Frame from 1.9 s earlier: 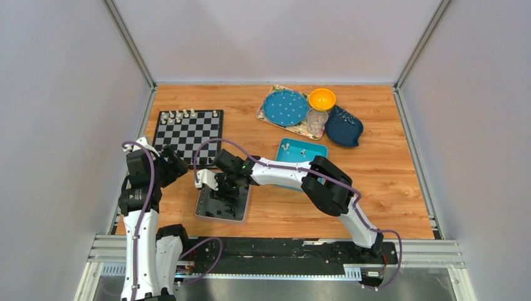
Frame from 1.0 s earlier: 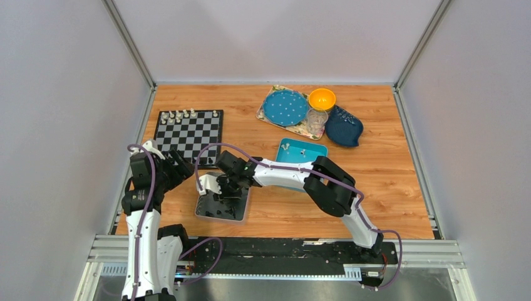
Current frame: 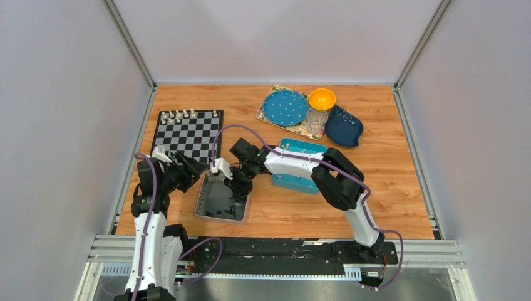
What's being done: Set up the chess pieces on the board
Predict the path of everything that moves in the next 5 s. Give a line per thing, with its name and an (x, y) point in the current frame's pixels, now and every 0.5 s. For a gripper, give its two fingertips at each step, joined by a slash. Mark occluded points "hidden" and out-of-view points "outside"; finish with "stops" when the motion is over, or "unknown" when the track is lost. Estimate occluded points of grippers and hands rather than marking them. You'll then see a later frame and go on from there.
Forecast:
black chess piece: (231, 199) (227, 188) (224, 180) (222, 179) (222, 178) (222, 178) (222, 178) (222, 178) (221, 177) (213, 167) (210, 163)
robot's left gripper: (199, 175)/(208, 165) (213, 178)/(216, 170) (219, 178)/(221, 172) (220, 177)/(221, 173) (220, 176)/(221, 174) (220, 176)/(221, 174) (220, 178)/(221, 175) (219, 178)/(220, 175) (220, 177)/(220, 176) (219, 177)/(219, 177) (195, 149)/(195, 149)
robot's right gripper: (234, 198)/(234, 196) (228, 186)/(228, 185) (226, 179)/(227, 178) (224, 178)/(225, 177) (223, 178)/(224, 177) (224, 178)/(224, 178) (224, 179)/(225, 178) (224, 179)/(224, 179) (223, 181)/(224, 180) (222, 183)/(226, 180) (230, 182)/(232, 174)

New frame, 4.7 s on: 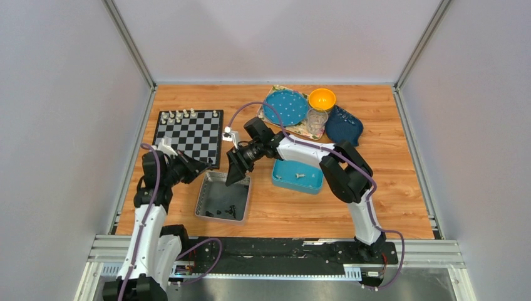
black chess piece: (210, 163) hidden hidden hidden hidden hidden hidden (181, 154) (181, 154) hidden hidden
robot's left gripper: (208, 164)/(208, 164) (186, 144)/(186, 144) (187, 146)/(187, 146) (187, 147)/(187, 147) (187, 148)/(187, 148) (187, 148)/(188, 148) (186, 149)/(189, 148) (180, 136)/(188, 135) (164, 136)/(182, 130) (169, 161)/(186, 154) (168, 169)/(186, 161)
robot's right gripper: (227, 184)/(231, 179) (232, 182)/(233, 173) (233, 182)/(234, 174) (233, 182)/(235, 174) (234, 182)/(235, 174) (234, 183)/(235, 174) (234, 183)/(235, 174) (237, 185)/(237, 176) (243, 198)/(234, 187) (237, 207)/(228, 198) (237, 211)/(230, 203)

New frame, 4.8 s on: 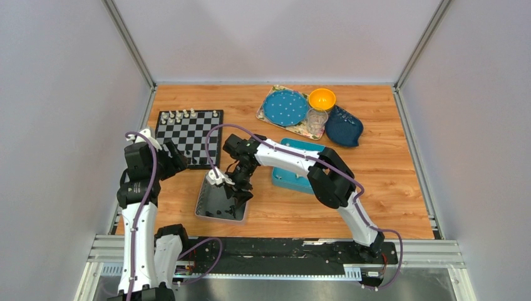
black chess piece: (233, 210) (233, 210) (232, 210) (230, 205) (226, 197) (222, 190) (221, 188) (221, 183) stops
robot's left gripper: (168, 166)/(185, 158) (169, 171)/(186, 162) (170, 173)/(187, 164) (176, 176)/(192, 168) (196, 179)/(206, 171) (206, 183)/(212, 174) (212, 186)/(218, 179) (213, 186)/(219, 180) (215, 185)/(220, 181) stops
robot's right gripper: (236, 208)/(229, 199) (237, 211)/(231, 203) (235, 208)/(233, 205) (232, 205)/(231, 204) (233, 194)/(233, 194) (229, 189)/(229, 188) (227, 189)/(228, 189) (226, 182)/(226, 182) stops

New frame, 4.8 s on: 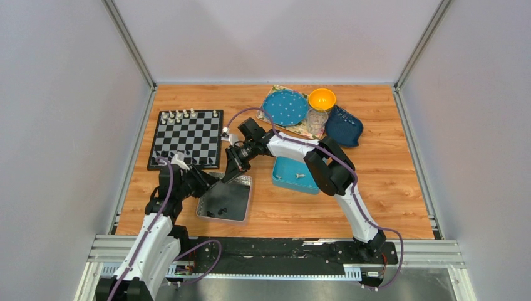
black chess piece: (221, 181) (217, 177) (211, 169) hidden hidden hidden hidden hidden (179, 160) stops
robot's left gripper: (216, 181)/(219, 178) (218, 178)/(218, 178) (205, 165)/(205, 165) (190, 159)/(190, 159) (183, 154)/(183, 154) (184, 153)/(184, 153) (185, 153)/(185, 153) (185, 155)/(185, 155) (185, 156)/(186, 155) (182, 156)/(187, 155) (179, 150)/(186, 148)
robot's right gripper: (225, 182)/(225, 182) (225, 182)/(225, 182) (225, 182)/(230, 180) (231, 180)/(233, 174) (237, 179)/(238, 172) stops

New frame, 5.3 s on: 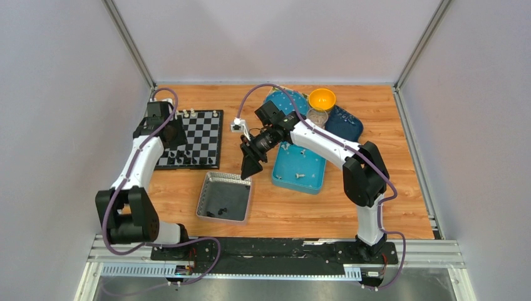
robot's left gripper: (174, 143)/(184, 141) (164, 144)/(182, 138) (167, 152)/(186, 146) (172, 173)/(192, 164) (172, 186)/(192, 176) (179, 194)/(196, 183) (177, 194)/(193, 182) (175, 195)/(190, 182) (176, 194)/(191, 181) stops
robot's right gripper: (242, 178)/(242, 171) (244, 178)/(240, 169) (247, 191)/(234, 174) (243, 204)/(225, 187) (239, 206)/(221, 191) (230, 208)/(222, 200) (230, 214)/(224, 206) (226, 212)/(222, 205) (226, 208)/(224, 202) stops

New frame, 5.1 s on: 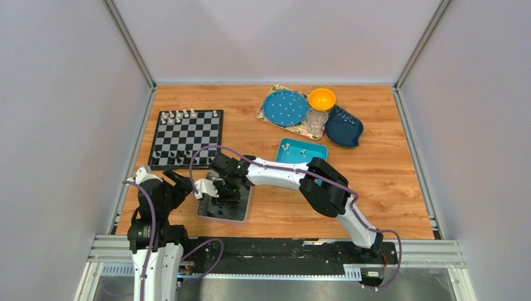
black chess piece: (223, 207) (223, 202) (221, 184) (217, 178) (217, 178) (217, 178) (214, 176) (201, 162) hidden hidden hidden
robot's left gripper: (178, 192)/(191, 179) (182, 192)/(192, 179) (203, 184)/(210, 174) (214, 179)/(216, 172) (215, 176)/(216, 171) (215, 174)/(216, 172) (216, 175)/(216, 175) (196, 154)/(196, 154) (195, 147)/(195, 147) stops
robot's right gripper: (226, 207)/(224, 202) (226, 205)/(226, 203) (224, 185)/(224, 184) (221, 178)/(221, 177) (220, 178)/(220, 177) (221, 179)/(221, 178) (220, 182)/(222, 175) (230, 181)/(231, 170) (234, 186)/(235, 175) stops

